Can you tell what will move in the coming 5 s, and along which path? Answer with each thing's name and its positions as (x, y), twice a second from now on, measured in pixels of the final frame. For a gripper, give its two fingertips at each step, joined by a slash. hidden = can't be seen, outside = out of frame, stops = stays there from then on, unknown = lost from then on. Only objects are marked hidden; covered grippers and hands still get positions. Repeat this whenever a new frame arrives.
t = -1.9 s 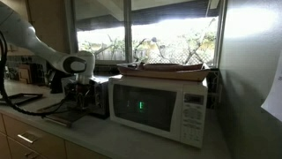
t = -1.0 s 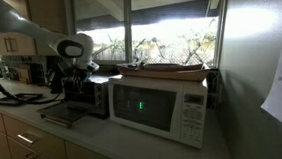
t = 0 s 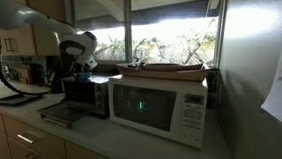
small blue bowl: (85, 76) (84, 76) (83, 76) (82, 76) (81, 76) (80, 74) (83, 72) (90, 68) (95, 65) stops
gripper: (74, 83)/(72, 73) (81, 81)/(81, 71) (82, 81)/(82, 73) (83, 80)/(83, 77) (84, 79)/(84, 78) (83, 72)/(83, 72) (85, 68)/(84, 68) (90, 63)/(90, 63) (94, 58)/(93, 59) (95, 59)/(94, 59) (92, 61)/(92, 61)

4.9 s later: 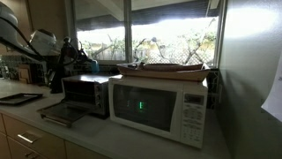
small blue bowl: (95, 67) (93, 68) (92, 69) (93, 70) (101, 72) (104, 73) stops
gripper: (92, 61)/(92, 61) (92, 62)/(92, 63) (90, 63)/(90, 64) (88, 64)/(88, 65) (88, 64)/(86, 69) (87, 63)/(84, 70) (95, 60)/(90, 68) (103, 61)/(97, 67) (105, 68)/(99, 70) (106, 71)/(102, 71) (107, 73)/(105, 72)

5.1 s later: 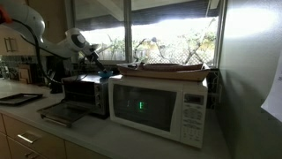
small blue bowl: (105, 74) (103, 74) (104, 74) (98, 72) (88, 68) (87, 69) (88, 69) (90, 67) (90, 65) (90, 68) (89, 72)
gripper: (107, 73)/(106, 72) (107, 73)/(106, 73) (107, 74)/(106, 74) (102, 68)/(102, 69) (91, 61)/(91, 61) (88, 62)/(88, 63) (89, 62)/(89, 63) (88, 61)/(88, 61) (89, 59)/(89, 59) (89, 61)/(89, 62) (90, 67)/(90, 67)

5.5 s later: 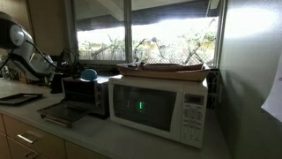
gripper: (89, 69)/(88, 73) (88, 66)/(84, 76) (88, 68)/(81, 78) (88, 70)/(80, 78) (86, 72)/(77, 78) (86, 67)/(77, 69) (85, 65)/(76, 67) (83, 65)/(76, 63) (80, 70)/(76, 63) (78, 69)/(76, 60) (72, 76)/(72, 65)

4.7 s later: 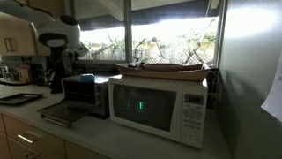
gripper: (75, 70)/(74, 60) (72, 80)/(72, 68) (73, 84)/(73, 72) (77, 85)/(77, 73) (80, 86)/(81, 74) (84, 85)/(86, 74) (85, 84)/(87, 75) (85, 84)/(86, 76) (84, 85)/(85, 75) (82, 82)/(84, 75) (82, 73)/(82, 72)

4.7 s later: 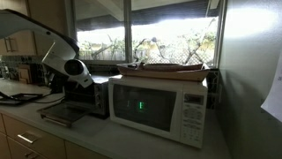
gripper: (82, 79)/(83, 74) (81, 72)/(81, 71) (73, 70)/(73, 70) (66, 70)/(66, 70) (67, 67)/(67, 67) (70, 70)/(70, 70) (72, 78)/(72, 78) (74, 83)/(74, 83) (80, 84)/(80, 83) (81, 83)/(81, 83) (81, 88)/(82, 84)

